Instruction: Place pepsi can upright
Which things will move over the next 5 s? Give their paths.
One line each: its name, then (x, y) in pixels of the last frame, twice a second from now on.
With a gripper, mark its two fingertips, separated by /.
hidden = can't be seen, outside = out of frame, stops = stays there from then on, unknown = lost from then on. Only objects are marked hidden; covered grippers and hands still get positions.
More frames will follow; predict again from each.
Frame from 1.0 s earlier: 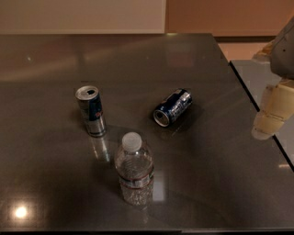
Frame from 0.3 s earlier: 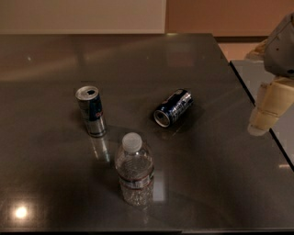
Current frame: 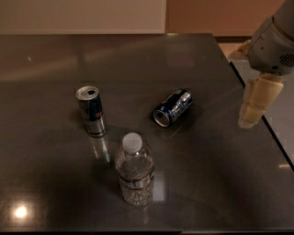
blue pepsi can: (173, 108) (173, 108) (173, 108) (173, 108) (173, 108) (173, 108) (173, 108) (175, 105) (177, 96) (177, 87) (175, 85)
robot gripper: (229, 58)/(244, 126) (203, 58)/(227, 118) (176, 61)/(209, 115) (159, 70)/(199, 119) (148, 80)/(194, 123) (143, 94)/(189, 127) (152, 107)/(181, 126) (156, 105)/(178, 120) (158, 91)/(178, 110) (161, 75)/(174, 99) (164, 66)/(168, 95)

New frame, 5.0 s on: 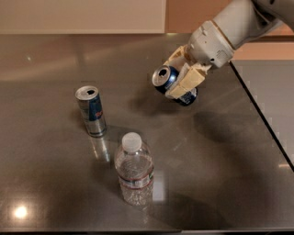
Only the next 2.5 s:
blue pepsi can: (175, 85) (173, 88) (171, 90) (170, 92) (171, 94) (172, 95)
robot gripper: (164, 66)/(168, 95) (164, 70)/(166, 95) (164, 74)/(165, 95) (164, 77)/(165, 95) (166, 78)/(166, 97) (167, 78)/(167, 97)

